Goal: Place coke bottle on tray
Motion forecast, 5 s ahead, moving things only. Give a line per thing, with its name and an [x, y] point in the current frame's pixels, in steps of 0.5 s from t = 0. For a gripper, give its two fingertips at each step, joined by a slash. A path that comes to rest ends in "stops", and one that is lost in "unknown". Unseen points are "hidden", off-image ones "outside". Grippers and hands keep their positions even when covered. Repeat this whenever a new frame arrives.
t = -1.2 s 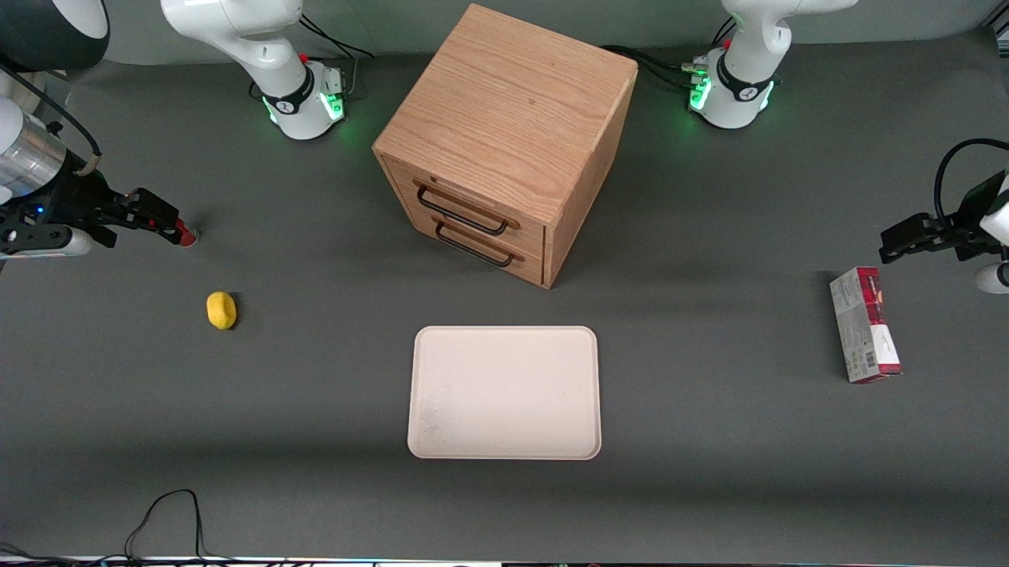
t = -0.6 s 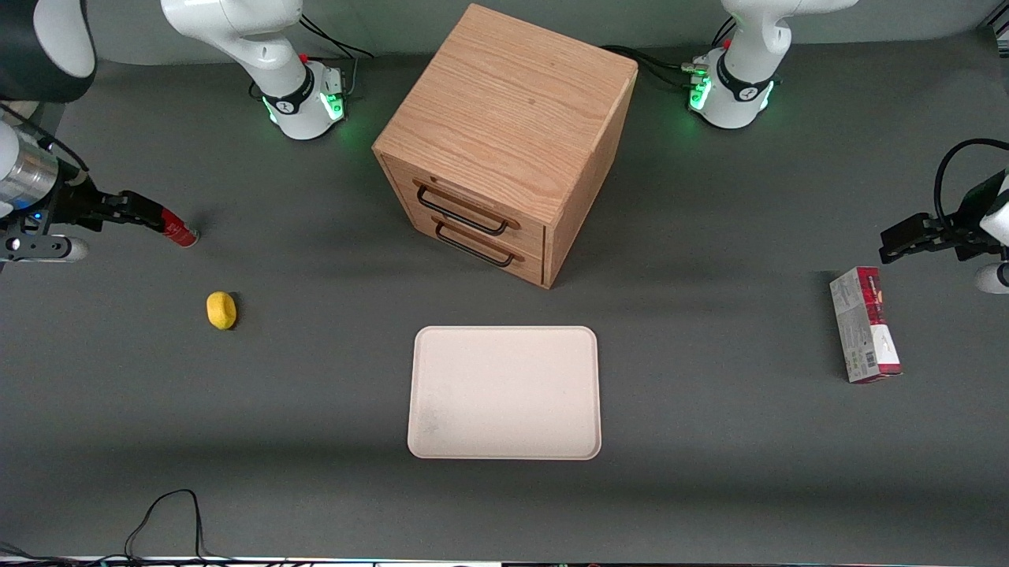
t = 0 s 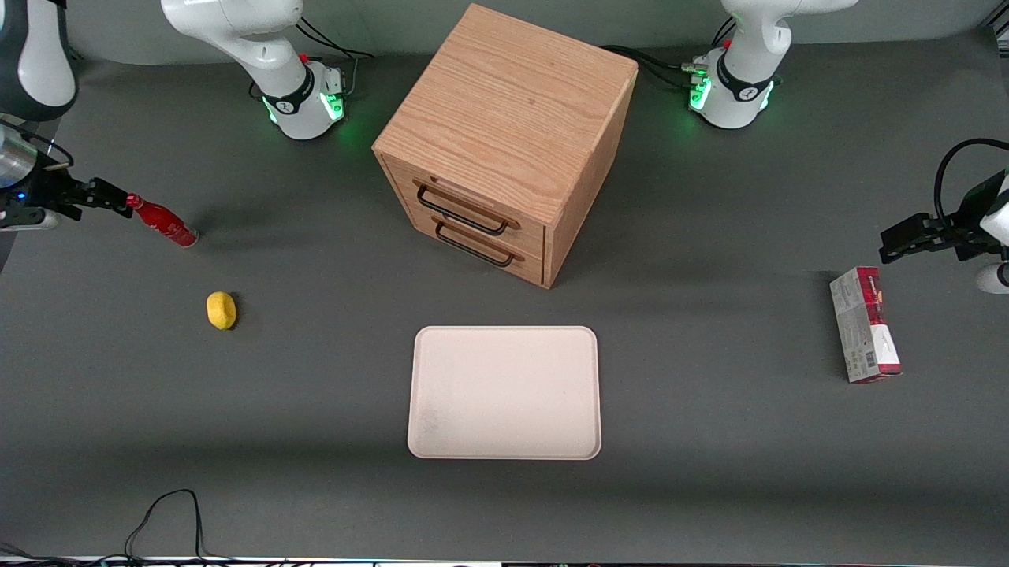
red coke bottle: [164, 222] [164, 222] [164, 222] [164, 222] [161, 227] [128, 247] [189, 281] [265, 318] [344, 362] [426, 425] [429, 425]
gripper: [80, 217]/[128, 215] [111, 211]/[153, 207] [115, 208]/[156, 204] [128, 209]/[153, 207] [132, 215]/[145, 214] [86, 240]/[104, 239] [109, 269]/[129, 270] [192, 296]/[212, 298] [337, 355]/[356, 357] [407, 412]/[424, 414] [407, 415]/[425, 418]

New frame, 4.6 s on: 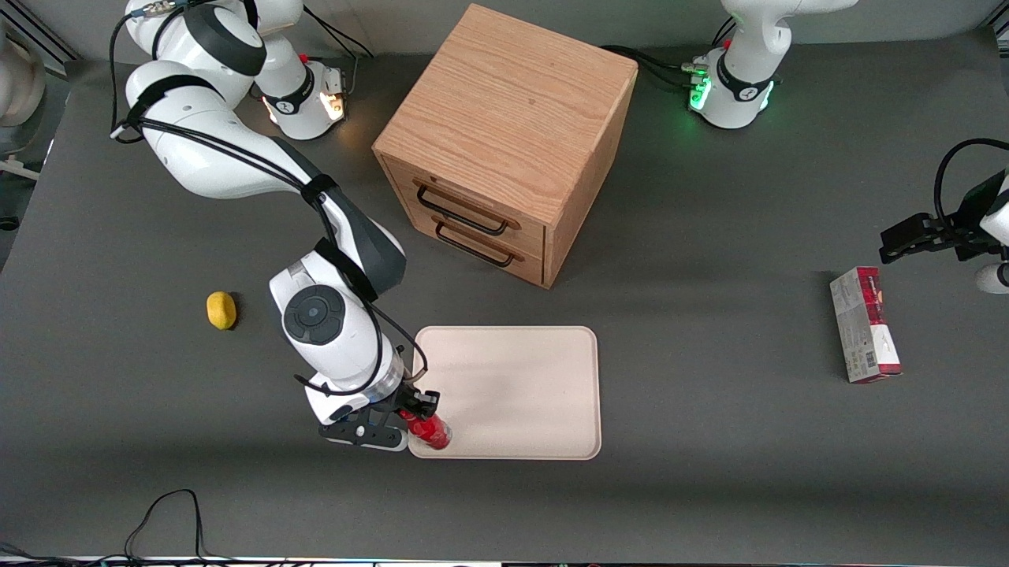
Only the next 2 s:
gripper: [407, 414]/[424, 416] [405, 416]/[427, 419] [389, 420]/[437, 426] [289, 361]/[344, 365] [181, 253]/[239, 255]

